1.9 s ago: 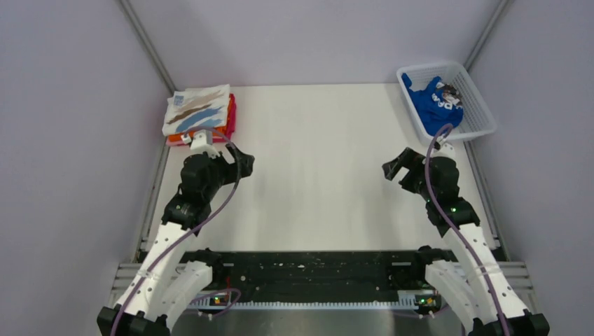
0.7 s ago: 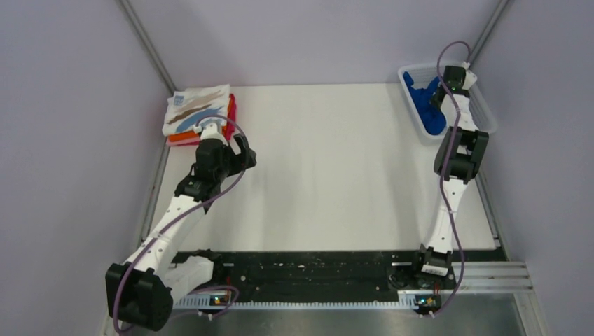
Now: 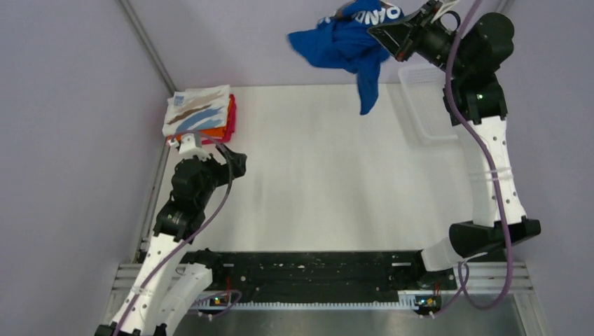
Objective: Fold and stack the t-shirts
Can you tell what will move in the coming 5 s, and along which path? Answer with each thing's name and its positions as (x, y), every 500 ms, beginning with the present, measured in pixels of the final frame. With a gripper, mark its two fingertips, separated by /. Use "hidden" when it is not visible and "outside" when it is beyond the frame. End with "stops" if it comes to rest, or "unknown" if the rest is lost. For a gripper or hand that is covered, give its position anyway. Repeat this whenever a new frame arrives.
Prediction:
blue t-shirt with panda print: (351, 45) (284, 184) (277, 189) (288, 171) (293, 159) (290, 159) (289, 159) (288, 160) (287, 161) (291, 156) (313, 163)
robot's left gripper: (220, 163)/(244, 154) (212, 179)/(235, 166) (237, 211)/(257, 198) (256, 178)/(276, 167) (251, 157)/(273, 148) (211, 206)/(231, 192) (217, 203)/(231, 192) (235, 187)/(235, 187) (228, 191)/(228, 191) (219, 165)/(219, 165) (147, 116)/(147, 116)
robot's right gripper: (370, 27)/(370, 27) (364, 141)/(386, 143) (374, 153)/(397, 159) (367, 153)/(389, 157) (364, 154)/(385, 157) (365, 163)/(387, 167) (367, 170)/(390, 173) (363, 176)/(385, 179) (365, 175)/(369, 177) (374, 152)/(374, 152) (485, 70)/(485, 70)

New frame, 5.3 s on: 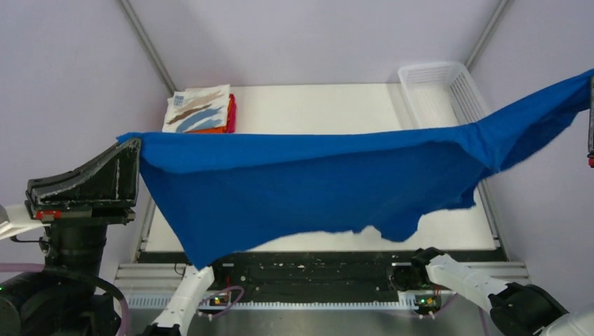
blue t-shirt with panda print: (334, 176) (333, 208) (328, 217) (329, 215) (329, 210) (331, 201) (332, 198) stops
robot's left gripper: (135, 130)/(135, 130) (222, 125)/(222, 125) (228, 131)/(245, 115) (243, 150)/(260, 135) (255, 174)/(273, 162) (251, 174)/(270, 162) (249, 157)/(268, 146) (239, 126)/(258, 115) (239, 158)/(259, 145) (239, 148)/(257, 134) (237, 118)/(254, 104)
robot's right gripper: (593, 68)/(593, 68) (430, 85)/(430, 85) (368, 108)/(380, 113) (361, 137)/(380, 147) (353, 133)/(369, 144) (340, 87)/(355, 97) (349, 119)/(368, 126) (364, 151)/(386, 159) (364, 159)/(386, 167) (365, 163)/(387, 171) (366, 165)/(389, 173)

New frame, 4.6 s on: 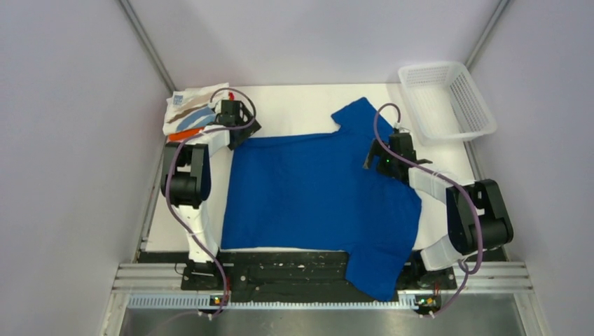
blue t-shirt with panda print: (330, 196) (329, 194) (329, 191) (329, 175) (329, 158) (329, 158) (329, 158) (329, 158) (329, 158) (328, 160) (327, 168)
robot's left gripper: (239, 142)/(256, 128) (237, 118)/(254, 104) (249, 153)/(269, 141) (254, 149)/(273, 137) (258, 127)/(277, 116) (240, 169)/(262, 158) (217, 209)/(230, 198) (230, 195)/(231, 194) (231, 199)/(231, 199) (229, 203)/(229, 203) (223, 207)/(223, 207)
robot's right gripper: (365, 163)/(388, 171) (367, 165)/(389, 173) (369, 165)/(392, 173) (369, 151)/(391, 159) (368, 132)/(389, 140) (368, 155)/(391, 162) (375, 175)/(399, 184) (379, 181)/(404, 190) (357, 214)/(381, 215) (361, 244)/(378, 245) (368, 262)/(368, 262)

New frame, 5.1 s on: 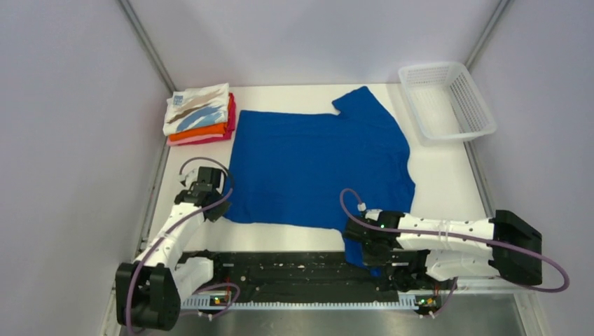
blue t-shirt with panda print: (327, 171) (325, 163) (324, 153) (324, 149) (324, 149) (325, 149) (324, 149) (324, 148) (324, 147) (324, 153) (327, 184)
robot's left gripper: (222, 211)/(222, 211) (226, 194)/(226, 194) (226, 169)/(226, 169) (215, 167)/(233, 150) (225, 168)/(243, 150) (233, 160)/(250, 143) (227, 141)/(242, 123) (219, 152)/(236, 133) (238, 153)/(256, 138) (249, 166)/(267, 152) (247, 212)/(265, 196)
robot's right gripper: (371, 265)/(371, 265) (365, 206)/(365, 206) (369, 156)/(369, 156) (363, 132)/(381, 132) (351, 160)/(374, 164) (348, 171)/(371, 175) (348, 155)/(371, 159) (329, 129)/(350, 132) (337, 144)/(361, 144) (353, 172)/(376, 177) (367, 201)/(390, 209)

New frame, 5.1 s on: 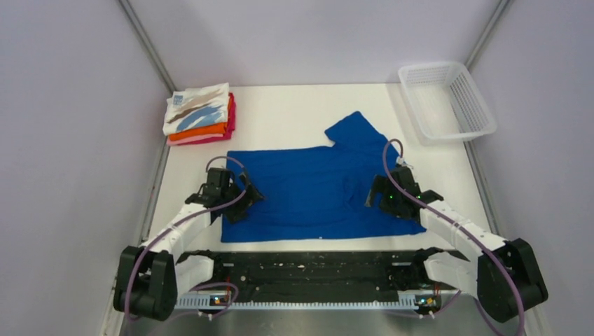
blue t-shirt with panda print: (328, 189) (328, 189) (328, 189) (328, 189) (328, 190) (328, 191) (325, 194) (321, 206) (321, 208) (320, 207) (317, 195)
robot's left gripper: (246, 214)/(264, 197) (227, 174)/(246, 158) (219, 151)/(231, 141) (226, 155)/(229, 153) (230, 159)/(230, 159) (230, 160)/(230, 160) (227, 169)/(227, 169) (220, 189)/(220, 189) (205, 202)/(224, 183) (236, 197)/(255, 181) (255, 203)/(274, 190)
robot's right gripper: (367, 202)/(391, 211) (362, 160)/(386, 167) (339, 108)/(362, 111) (336, 113)/(357, 114) (342, 120)/(355, 119) (355, 125)/(355, 125) (370, 138)/(370, 138) (373, 199)/(373, 199) (367, 211)/(391, 218) (349, 200)/(373, 208) (354, 175)/(374, 188)

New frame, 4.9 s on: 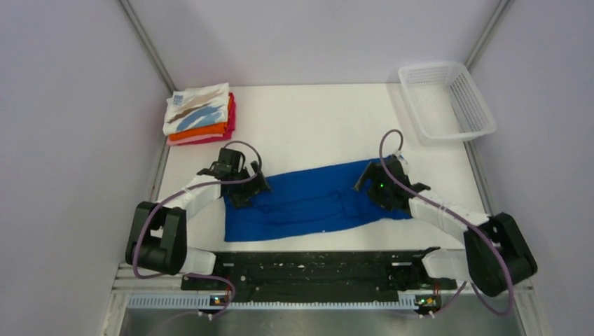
blue t-shirt with panda print: (317, 200) (314, 173) (317, 161) (317, 161) (317, 161) (316, 164) (316, 164) (316, 153) (316, 144) stops
robot's left gripper: (252, 204)/(272, 191) (278, 212)/(298, 197) (316, 209)/(336, 198) (290, 201)/(312, 196) (291, 230)/(295, 229) (292, 232)/(292, 232) (292, 232)/(292, 232) (292, 171)/(292, 171) (290, 149)/(291, 148) (273, 153)/(292, 142) (271, 186)/(285, 178)
robot's right gripper: (355, 187)/(375, 200) (335, 122)/(353, 131) (304, 105)/(321, 111) (332, 121)/(353, 126) (343, 216)/(359, 222) (345, 229)/(345, 229) (341, 235)/(341, 235) (345, 177)/(345, 177) (342, 151)/(342, 151) (340, 142)/(352, 149) (342, 185)/(351, 189)

